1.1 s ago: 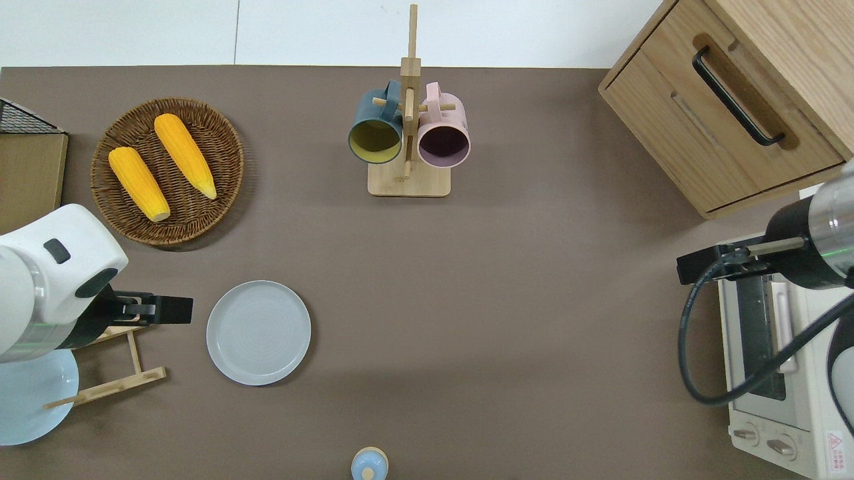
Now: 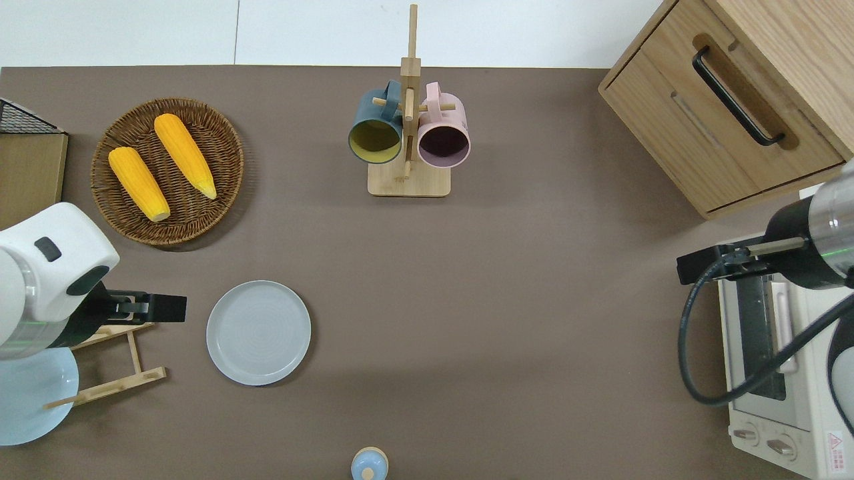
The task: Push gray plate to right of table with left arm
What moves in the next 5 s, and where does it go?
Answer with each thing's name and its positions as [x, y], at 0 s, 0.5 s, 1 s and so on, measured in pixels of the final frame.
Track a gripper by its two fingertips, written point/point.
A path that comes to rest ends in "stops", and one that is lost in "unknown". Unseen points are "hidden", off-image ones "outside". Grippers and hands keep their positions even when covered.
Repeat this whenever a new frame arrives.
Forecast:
gray plate: [259, 332] [259, 332] [259, 332] [259, 332] [259, 332] [259, 332] [259, 332] [259, 332] [259, 332] [309, 329] [386, 327]
left gripper: [184, 301]/[184, 316] [188, 301]/[188, 316] [218, 323]/[218, 335] [224, 336]/[224, 346] [236, 340]/[236, 350] [236, 338]/[236, 347] [232, 336]/[232, 346] [228, 333]/[228, 344] [228, 333]/[228, 344] [279, 329]/[279, 340] [360, 328]/[360, 339]

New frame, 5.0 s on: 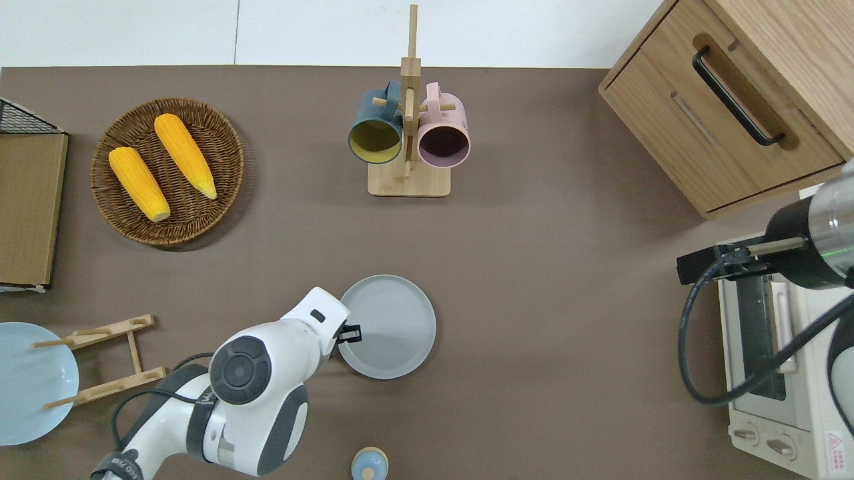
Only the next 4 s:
gray plate: [386, 327] [407, 327] [450, 326] [494, 325] [527, 324] stops
left gripper: [360, 328]/[360, 339] [384, 329]/[384, 340] [430, 330]/[431, 341] [478, 331]/[479, 342] [495, 327]/[496, 337] [424, 317]/[424, 328] [347, 313]/[347, 325] [166, 284]/[164, 298] [129, 276]/[129, 291]

